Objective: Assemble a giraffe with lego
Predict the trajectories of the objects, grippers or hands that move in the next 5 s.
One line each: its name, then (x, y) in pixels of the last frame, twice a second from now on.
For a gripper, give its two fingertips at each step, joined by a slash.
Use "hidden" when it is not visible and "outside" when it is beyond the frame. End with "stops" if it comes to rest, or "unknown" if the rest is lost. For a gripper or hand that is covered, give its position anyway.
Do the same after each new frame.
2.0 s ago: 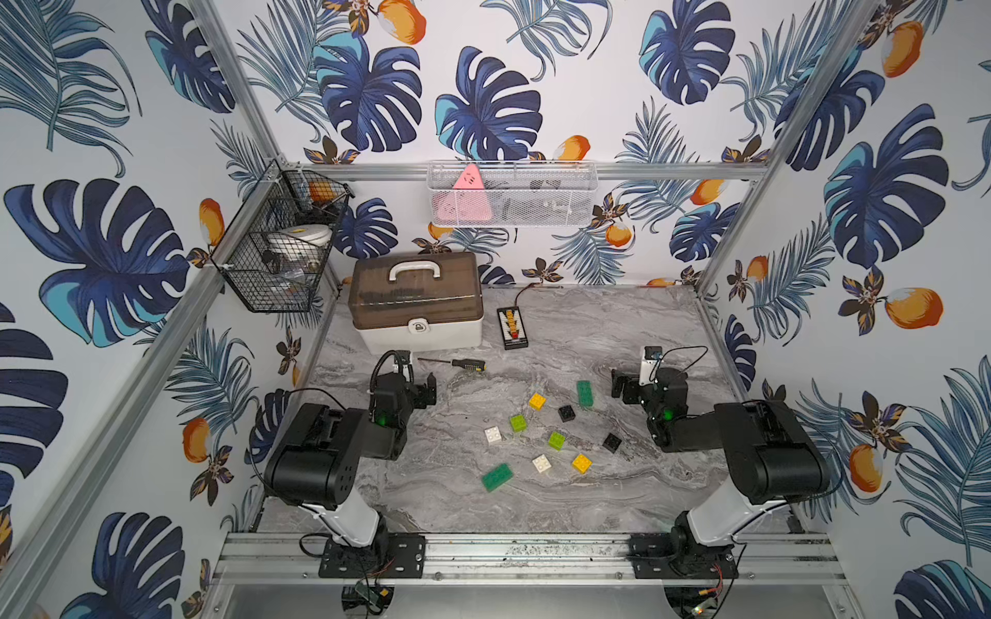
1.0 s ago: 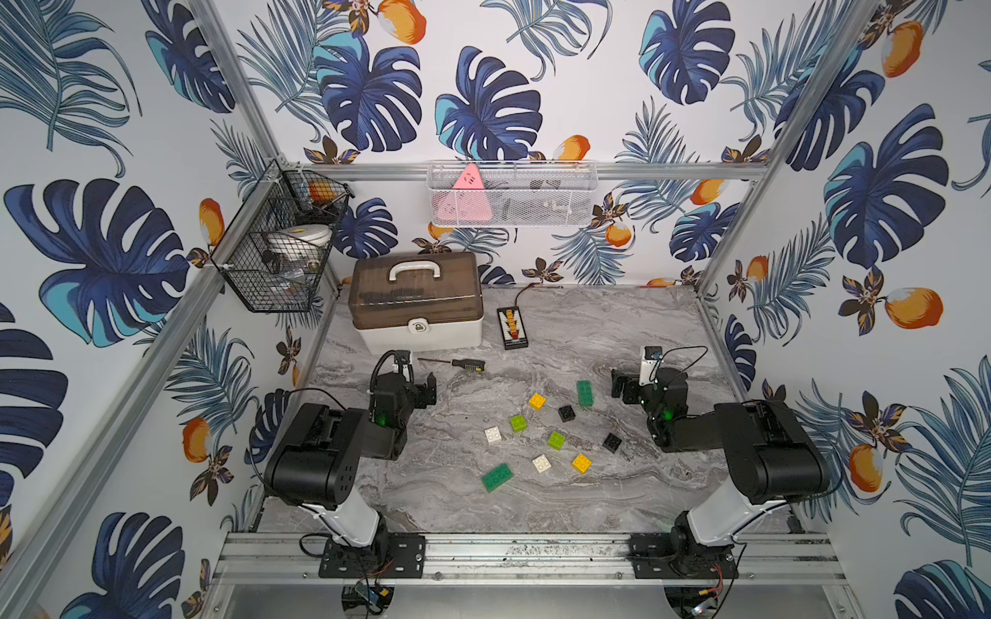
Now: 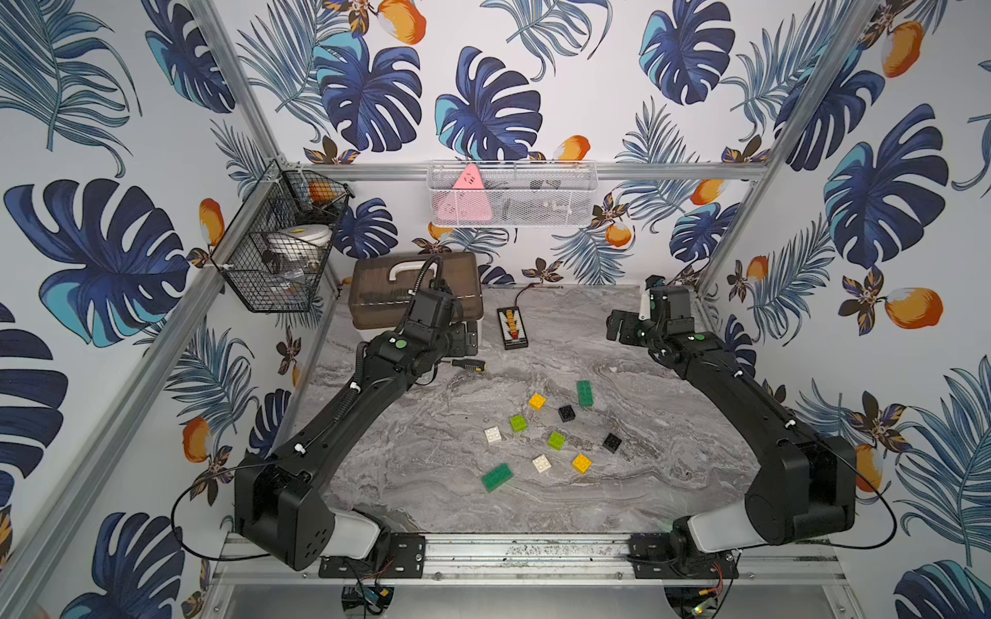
robot's left gripper: (431, 333)/(472, 333) (444, 400)/(486, 397) (453, 427)/(493, 424) (458, 428)/(497, 426) (455, 429)/(494, 427) (451, 432)/(491, 429) (451, 433)/(491, 429) (452, 434)/(492, 430) (458, 430)/(497, 428) (458, 423)/(497, 424) (459, 421)/(498, 423)
robot's right gripper: (608, 321)/(646, 327) (581, 367)/(620, 372) (575, 416)/(615, 417) (553, 416)/(587, 414) (551, 419)/(575, 416) (553, 418)/(572, 415) (555, 415)/(575, 412) (572, 414)/(585, 413) (613, 442)/(628, 446) (610, 435)/(624, 442) (611, 434)/(624, 442)

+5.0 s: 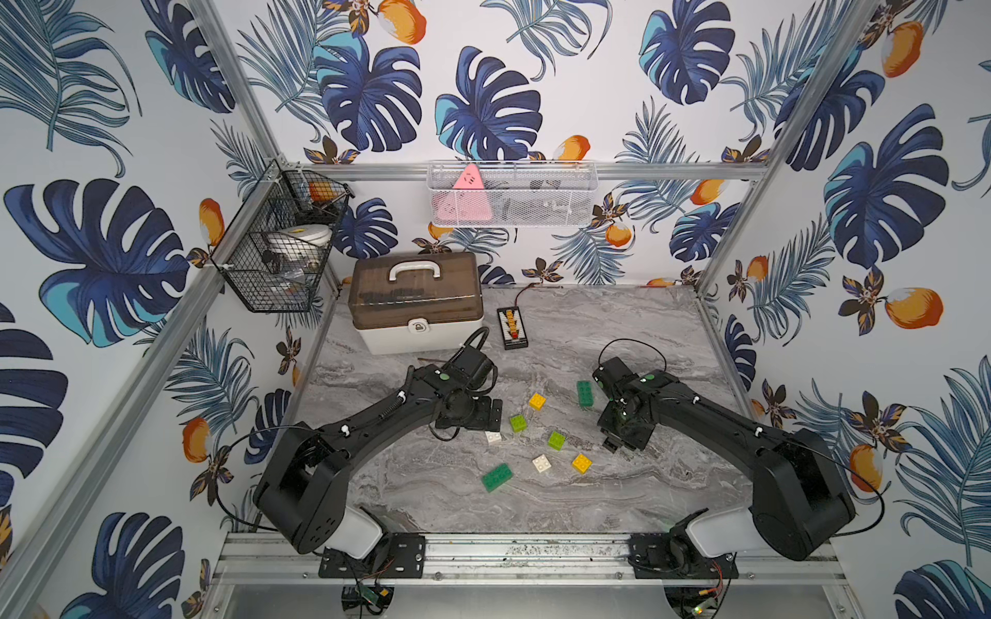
robot's left gripper: (459, 421)/(498, 423) (460, 419)/(499, 421) (459, 418)/(497, 420) (459, 418)/(497, 420) (460, 416)/(498, 418) (489, 396)/(526, 405) (514, 394)/(546, 411) (528, 397)/(542, 405) (529, 399)/(539, 405) (561, 457)/(573, 467) (579, 461)/(591, 471)
robot's right gripper: (611, 434)/(624, 442) (609, 435)/(622, 444) (608, 438)/(621, 446) (608, 441)/(621, 448) (604, 441)/(620, 448) (591, 422)/(621, 435) (605, 429)/(639, 445) (611, 426)/(643, 442) (614, 426)/(646, 443) (627, 428)/(657, 450) (633, 433)/(664, 456)

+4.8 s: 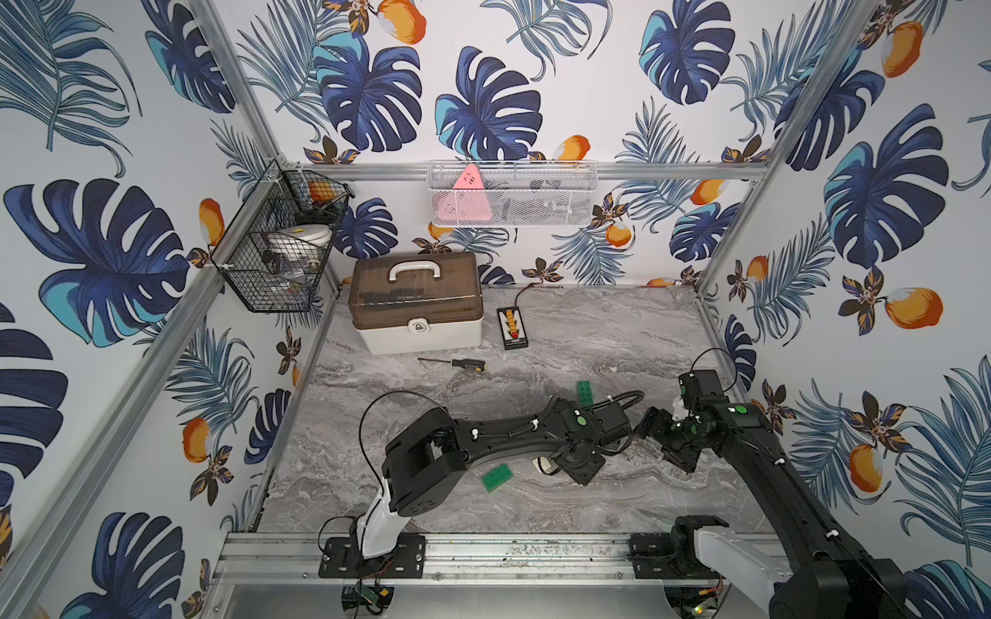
robot's left gripper: (572, 463)/(583, 473) (581, 461)/(591, 470) (578, 459)/(589, 468) (579, 458)/(589, 467) (577, 459)/(587, 468) (567, 457)/(578, 465) (553, 449)/(564, 455) (537, 449)/(554, 458) (522, 431)/(546, 440) (491, 428)/(515, 434) (477, 434)/(501, 440)
robot's right gripper: (633, 433)/(664, 456) (634, 433)/(665, 457) (636, 433)/(667, 457) (636, 433)/(667, 457) (641, 422)/(672, 446) (646, 418)/(678, 441) (643, 421)/(675, 441) (642, 415)/(674, 435) (599, 396)/(634, 406) (569, 387)/(598, 390) (554, 386)/(578, 386)

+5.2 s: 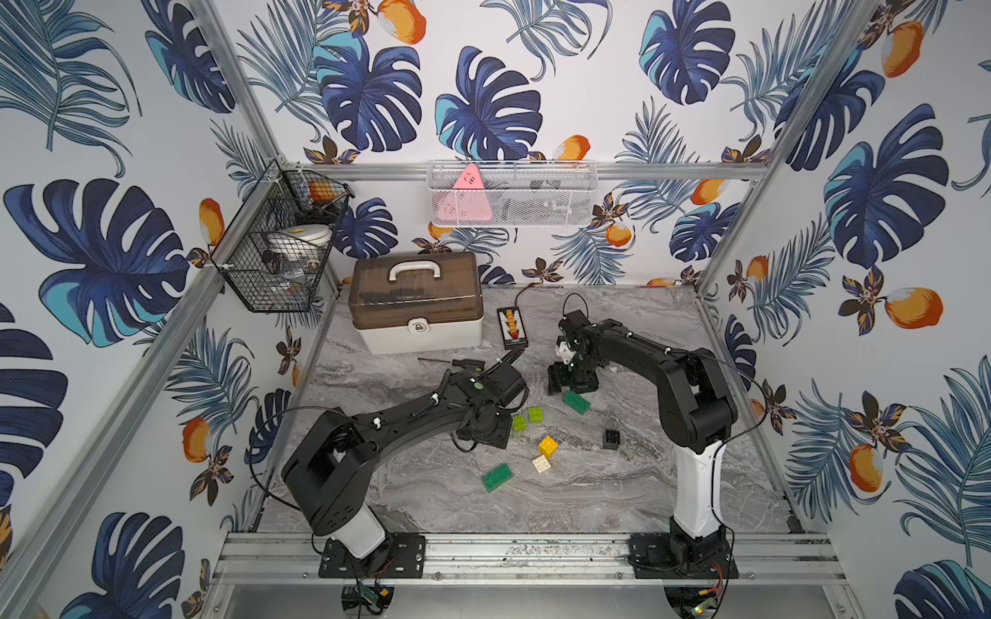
robot's left gripper: (477, 434)/(501, 440) (475, 439)/(500, 444) (477, 437)/(502, 442) (478, 437)/(502, 443) (478, 436)/(502, 442) (477, 437)/(502, 442) (477, 437)/(501, 443) (477, 437)/(501, 443) (459, 439)/(483, 441) stops
robot's right gripper: (549, 394)/(573, 394) (552, 396)/(581, 396) (555, 396)/(588, 400) (557, 412)/(590, 413) (562, 416)/(587, 417) (563, 416)/(589, 416) (560, 413)/(589, 413) (563, 411)/(588, 411) (543, 431)/(565, 420) (541, 443)/(560, 427) (545, 448)/(564, 432)

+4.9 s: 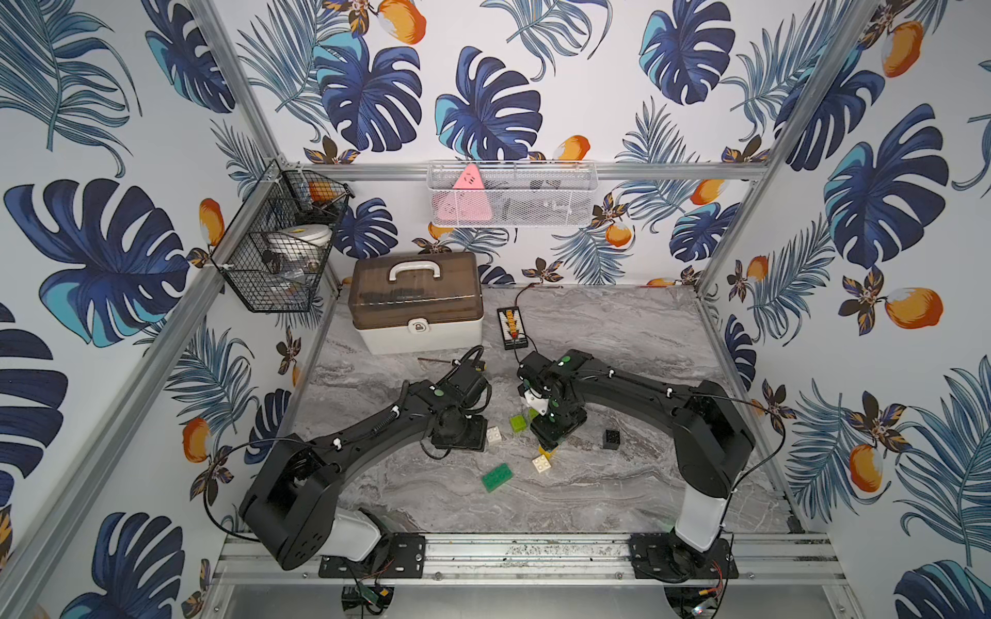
small yellow lego brick: (548, 446) (550, 447) (550, 447) (558, 445) (570, 438) (592, 439) stops
small yellow lego brick: (548, 449) (550, 450) (550, 450) (558, 448) (570, 441) (592, 443) stops
robot's right gripper: (545, 448)/(564, 431) (545, 449)/(564, 433) (548, 451)/(567, 435) (553, 449)/(574, 434) (563, 436)/(590, 429) (586, 433)/(614, 432) stops

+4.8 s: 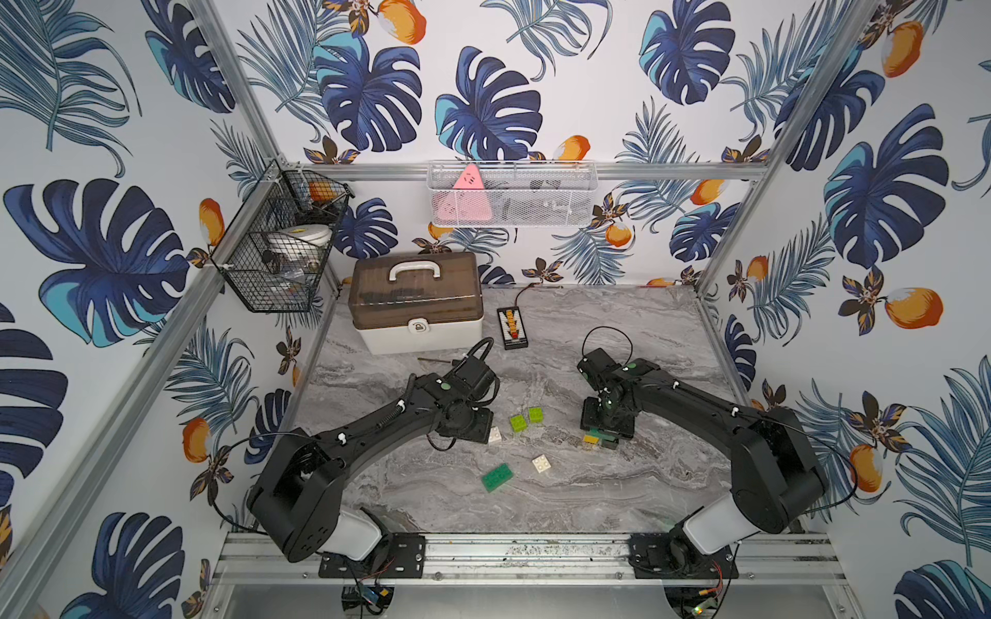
small black lego brick: (610, 438) (610, 438) (609, 438) (609, 438) (609, 439) (611, 439) (616, 438) (612, 436) (590, 434) (580, 435) (579, 435)
small black lego brick: (610, 443) (610, 443) (609, 443) (609, 443) (609, 443) (610, 443) (615, 442) (610, 439) (590, 437) (580, 438) (579, 438)
small yellow lego brick: (590, 436) (589, 436) (589, 435) (588, 435) (589, 435) (591, 435) (596, 435) (592, 435) (571, 434) (560, 435) (559, 435)
small yellow lego brick: (590, 439) (589, 439) (589, 439) (588, 439) (589, 439) (591, 439) (595, 439) (592, 438) (571, 437) (560, 438) (559, 438)
robot's right gripper: (587, 429)/(614, 435) (587, 429)/(614, 436) (586, 428)/(613, 435) (585, 428)/(611, 435) (585, 426)/(611, 435) (590, 430)/(616, 437) (593, 431)/(620, 438) (589, 430)/(616, 435) (565, 429)/(592, 430) (554, 429)/(581, 431) (555, 432)/(581, 432)

